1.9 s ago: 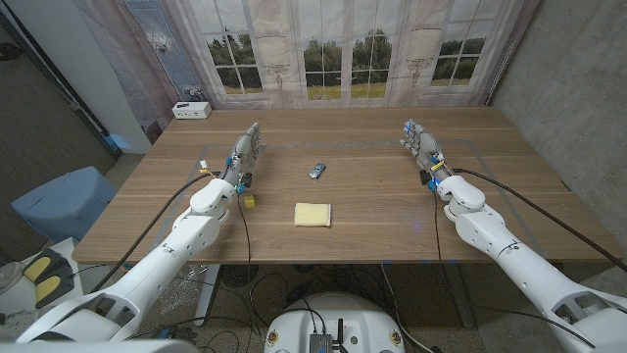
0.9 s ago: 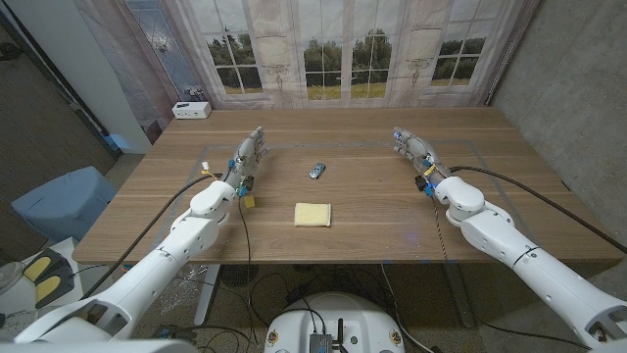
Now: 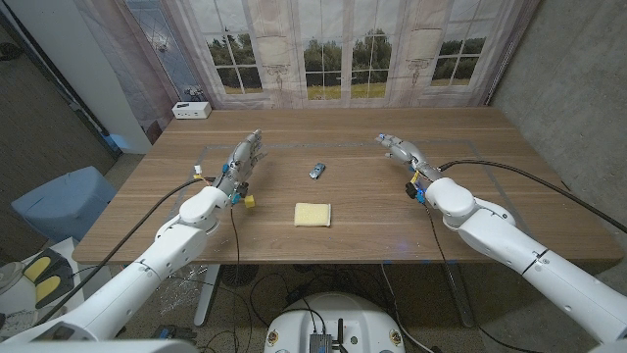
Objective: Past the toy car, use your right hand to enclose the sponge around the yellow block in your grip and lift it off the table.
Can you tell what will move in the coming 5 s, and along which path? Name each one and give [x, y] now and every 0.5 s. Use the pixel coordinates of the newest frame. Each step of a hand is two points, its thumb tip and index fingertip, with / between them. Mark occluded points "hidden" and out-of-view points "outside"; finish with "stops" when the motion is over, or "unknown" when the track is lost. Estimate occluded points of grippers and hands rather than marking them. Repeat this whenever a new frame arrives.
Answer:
left robot hand: [265, 155]/[259, 130] [262, 157]/[255, 132] [259, 157]/[252, 133] [256, 158]/[250, 133] [253, 160]/[247, 134] [250, 163]/[242, 137] [244, 167]/[235, 140] [238, 171]/[228, 144] [234, 174]/[223, 146] [230, 176]/[219, 148] [222, 178]/[210, 150]
right robot hand: [385, 154]/[376, 138] [372, 147]/[366, 142] [359, 149]/[356, 145] [348, 154]/[351, 144] [340, 161]/[345, 149] [331, 168]/[337, 155] [321, 176]/[327, 163] [312, 184]/[317, 171] [302, 192]/[311, 176] [296, 199]/[310, 179] [291, 205]/[308, 185]

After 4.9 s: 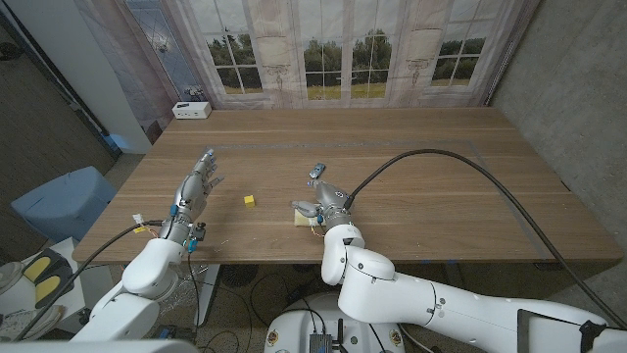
pale yellow sponge: [312, 215] [312, 215] [312, 215] [312, 215] [314, 211] [316, 207] [303, 200] [285, 192] [269, 188] [255, 186] [249, 189]
left robot hand: [223, 178]/[212, 150] [218, 178]/[204, 152] [216, 179]/[202, 152] [215, 179]/[202, 151] [214, 179]/[201, 151] [214, 179]/[201, 151] [211, 181]/[199, 154] [208, 186]/[196, 158] [205, 189]/[192, 162] [201, 191]/[188, 165] [199, 190]/[187, 164]
right robot hand: [292, 204]/[309, 183] [287, 209]/[306, 189] [286, 213]/[306, 193] [292, 221]/[305, 198] [298, 218]/[306, 196] [303, 215]/[306, 195] [294, 207]/[292, 189] [279, 200]/[273, 182] [264, 196]/[257, 179] [251, 194]/[242, 177] [245, 197]/[235, 182]

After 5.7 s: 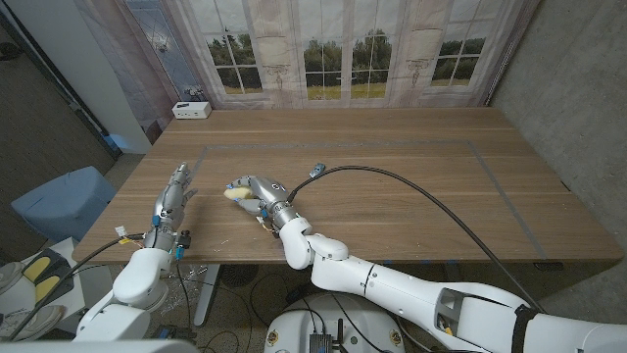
pale yellow sponge: [241, 193] [244, 195] [247, 196] [250, 198] [252, 196] [257, 195] [263, 193] [269, 180] [277, 168] [288, 157] [302, 148]
left robot hand: [197, 189]/[185, 164] [198, 189]/[186, 163] [199, 188]/[187, 162] [200, 187]/[188, 161] [201, 186]/[189, 160] [202, 183]/[190, 157] [203, 180]/[192, 153] [207, 177]/[196, 151] [212, 175]/[202, 148] [215, 173]/[205, 146] [218, 171]/[209, 143]
right robot hand: [236, 200]/[226, 187] [238, 202]/[229, 191] [239, 204]/[232, 195] [241, 206]/[235, 199] [245, 204]/[239, 199] [248, 203]/[242, 197] [254, 200]/[248, 194] [261, 187]/[255, 180] [268, 175]/[263, 166] [279, 165]/[275, 154] [292, 154]/[289, 143]

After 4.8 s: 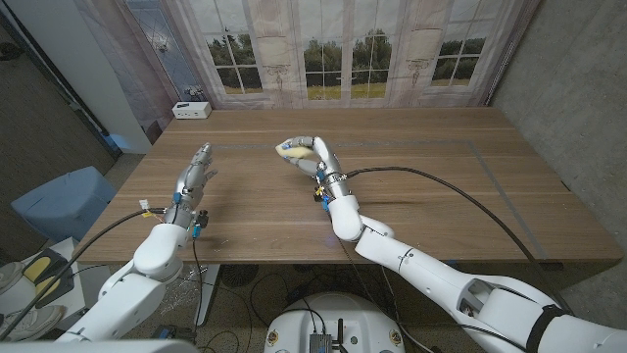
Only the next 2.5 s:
pale yellow sponge: [295, 151] [312, 142] [326, 135] [340, 129] [356, 126] [367, 124]
left robot hand: [217, 172]/[208, 144] [219, 170]/[212, 141] [223, 166]/[216, 138] [225, 163]/[218, 136] stops
right robot hand: [286, 159]/[282, 147] [301, 148]/[299, 136] [315, 140]/[315, 128] [330, 134]/[331, 122] [344, 128]/[349, 118] [355, 124]/[362, 114]

